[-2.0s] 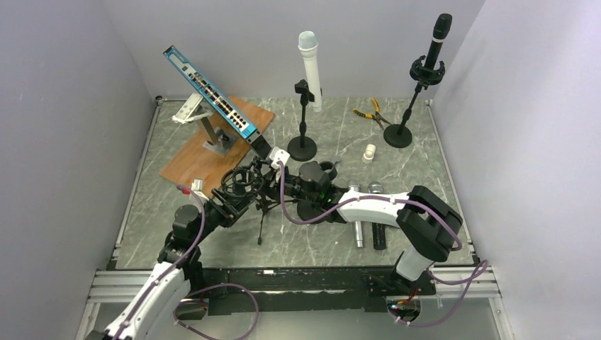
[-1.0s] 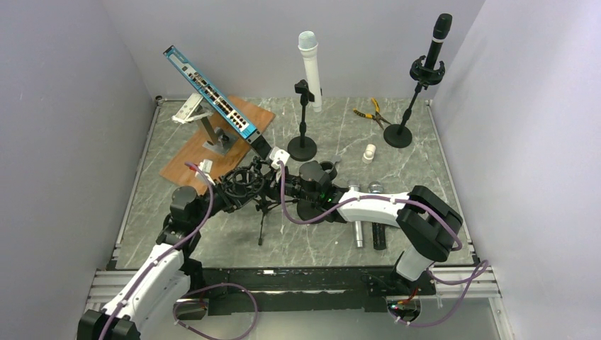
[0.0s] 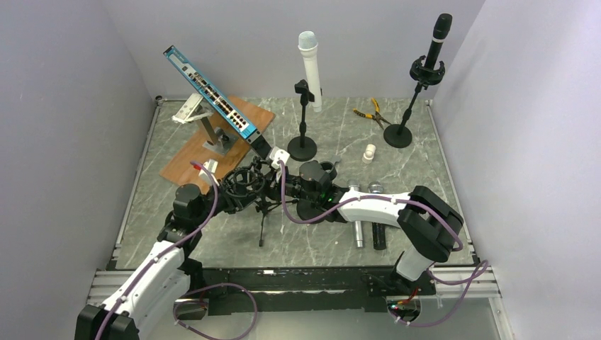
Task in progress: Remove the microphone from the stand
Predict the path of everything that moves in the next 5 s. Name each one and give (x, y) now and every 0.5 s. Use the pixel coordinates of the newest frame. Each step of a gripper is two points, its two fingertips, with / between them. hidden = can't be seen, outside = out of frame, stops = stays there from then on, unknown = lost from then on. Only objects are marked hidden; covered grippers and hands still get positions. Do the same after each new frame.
robot's left gripper: (254, 195)/(259, 194) (258, 194)/(258, 194) (254, 198)/(254, 197) (253, 207)/(252, 192) (240, 205)/(250, 194) (247, 195)/(254, 193) (250, 195)/(255, 194) (254, 200)/(257, 199) (255, 199)/(257, 198) (253, 202)/(253, 198) (243, 218)/(247, 196)

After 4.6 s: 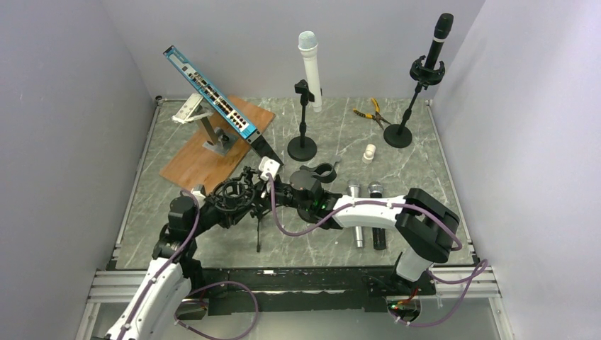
white microphone: (312, 70) (312, 70) (312, 70) (312, 70) (312, 70) (312, 70) (312, 70) (310, 71) (304, 73) (306, 80) (309, 85)
black round-base stand with small clip: (302, 126) (302, 126) (302, 126) (302, 126) (302, 126) (302, 126) (302, 126) (302, 126) (299, 125) (296, 134) (294, 144)
robot's left gripper: (251, 204)/(251, 200) (232, 218)/(239, 195) (197, 205)/(216, 188) (192, 194)/(216, 186) (220, 172)/(240, 177) (246, 154)/(263, 163) (241, 150)/(264, 155) (238, 152)/(261, 157) (245, 150)/(266, 155) (255, 126)/(277, 136) (269, 107)/(291, 121)
robot's right gripper: (245, 192)/(246, 190) (244, 195)/(248, 188) (245, 209)/(258, 188) (269, 209)/(286, 186) (305, 158)/(336, 143) (321, 107)/(352, 103) (307, 77)/(338, 77) (300, 78)/(315, 75) (300, 80)/(311, 76) (298, 98)/(305, 91) (301, 102)/(308, 94)

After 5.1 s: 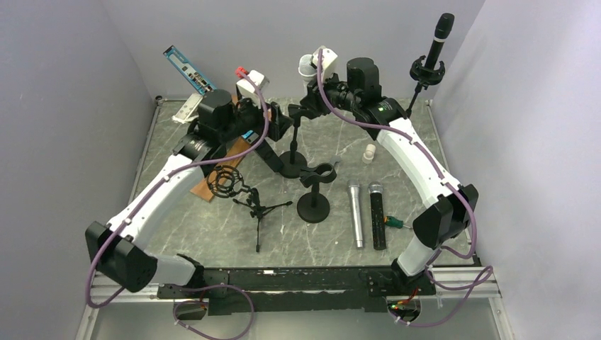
white microphone: (311, 85) (312, 85) (312, 85) (313, 84) (338, 101) (364, 133) (355, 197) (348, 214) (345, 218) stops
robot's left gripper: (271, 107)/(293, 120) (280, 109)/(297, 126) (288, 106)/(302, 124) (297, 108)/(299, 110) (293, 108)/(297, 113) (291, 107)/(299, 116) (287, 109)/(300, 121) (279, 88)/(292, 96) (283, 96)/(296, 103) (282, 90)/(299, 98) (285, 96)/(300, 103)
robot's right gripper: (301, 102)/(308, 94) (302, 102)/(308, 95) (302, 102)/(308, 95) (302, 102)/(308, 94) (321, 85)/(330, 80) (358, 132)/(368, 131) (348, 201)/(358, 202) (339, 214)/(347, 215) (339, 218)/(352, 219) (339, 215)/(356, 217) (339, 212)/(356, 214)

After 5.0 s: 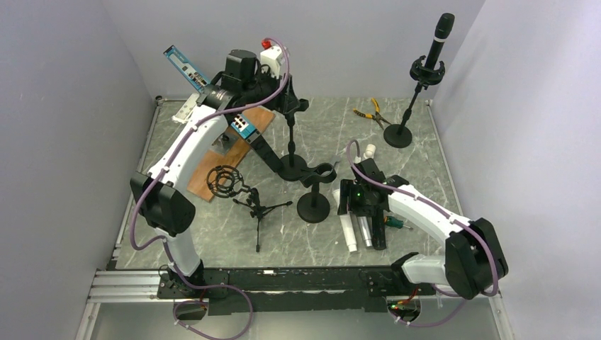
black round-base stand with small clip: (293, 142) (292, 148) (291, 154) stops
robot's left gripper: (285, 98)/(299, 105) (287, 115)/(297, 120) (285, 120)/(300, 128) (278, 92)/(300, 106) (251, 101)/(276, 119) (250, 103)/(276, 120) (251, 102)/(276, 120) (252, 103)/(278, 120) (252, 103)/(278, 120) (255, 104)/(280, 122) (259, 106)/(283, 124)
robot's right gripper: (339, 212)/(356, 214) (342, 196)/(362, 197) (355, 161)/(382, 162) (380, 123)/(409, 130) (418, 84)/(443, 98) (425, 46)/(450, 61) (428, 53)/(450, 62) (438, 51)/(441, 52) (438, 38)/(446, 41) (431, 37)/(458, 48) (433, 48)/(452, 54)

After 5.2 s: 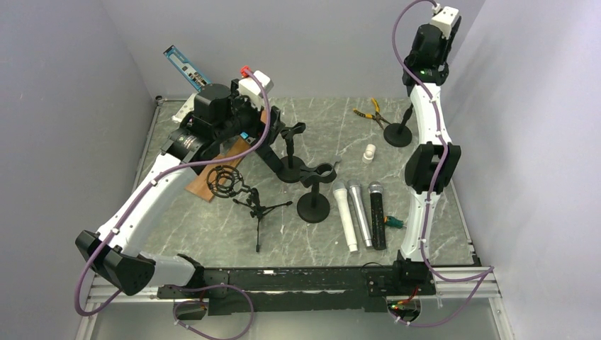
all-black microphone: (441, 44) (439, 35) (433, 29) (392, 81) (360, 163) (342, 212) (337, 217) stops
robot's left gripper: (259, 106)/(284, 125) (260, 107)/(284, 125) (261, 107)/(285, 125) (265, 109)/(289, 128) (270, 111)/(294, 132) (275, 115)/(298, 137) (275, 115)/(298, 138) (276, 115)/(298, 138) (277, 116)/(300, 140) (280, 119)/(302, 143) (282, 120)/(303, 144)
robot's right gripper: (441, 46)/(450, 49) (439, 37)/(448, 39) (437, 7)/(448, 10) (387, 73)/(398, 75) (349, 171)/(358, 171) (334, 206)/(341, 207) (330, 209)/(338, 210) (334, 200)/(348, 201) (382, 131)/(398, 138) (420, 82)/(441, 97) (430, 74)/(445, 89)

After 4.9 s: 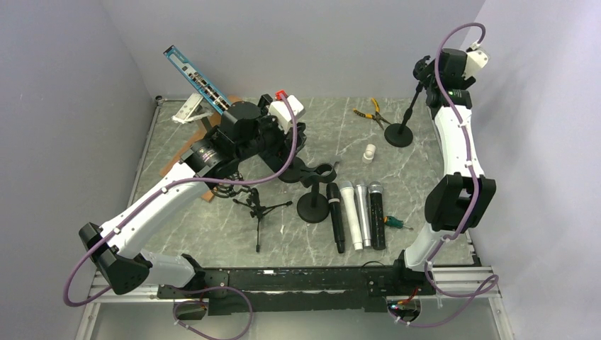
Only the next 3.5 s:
robot's right gripper: (430, 74)/(445, 90) (427, 78)/(439, 90) (426, 80)/(435, 91) (423, 85)/(431, 96) (415, 103)/(424, 114) (408, 105)/(426, 119) (406, 103)/(433, 115) (389, 114)/(417, 125)

